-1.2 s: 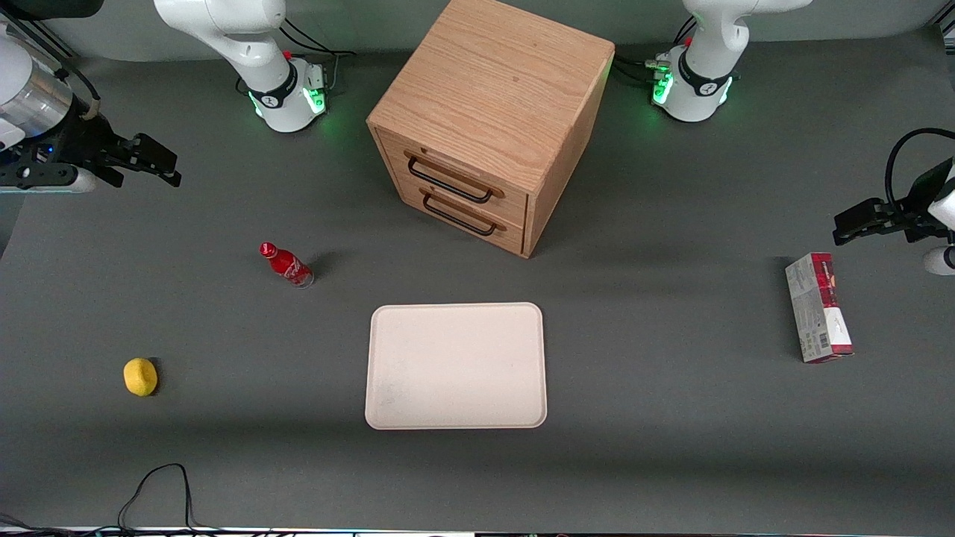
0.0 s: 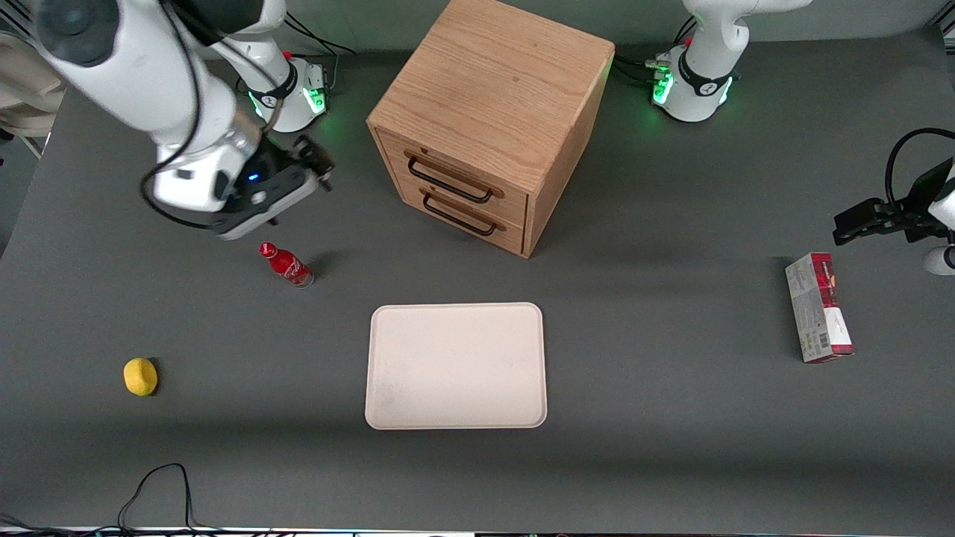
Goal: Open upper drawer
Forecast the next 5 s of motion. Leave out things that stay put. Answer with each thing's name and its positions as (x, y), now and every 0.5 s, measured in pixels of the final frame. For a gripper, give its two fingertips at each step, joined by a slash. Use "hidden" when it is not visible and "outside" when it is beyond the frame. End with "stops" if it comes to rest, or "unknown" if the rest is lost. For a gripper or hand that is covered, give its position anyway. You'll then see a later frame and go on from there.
wooden upper drawer with black handle: (483, 122) (483, 122) (483, 122) (483, 122) (483, 122) (474, 140) (461, 162) (436, 206) (426, 224) stops
gripper: (275, 220)/(325, 189) (378, 181)/(410, 136) (398, 203)/(420, 156) (416, 216)/(435, 173) (424, 217)/(443, 175) (425, 226)/(443, 185) (398, 268)/(420, 227) (364, 316)/(391, 276) (343, 336)/(373, 296) (285, 337)/(323, 295) (124, 302)/(181, 279)

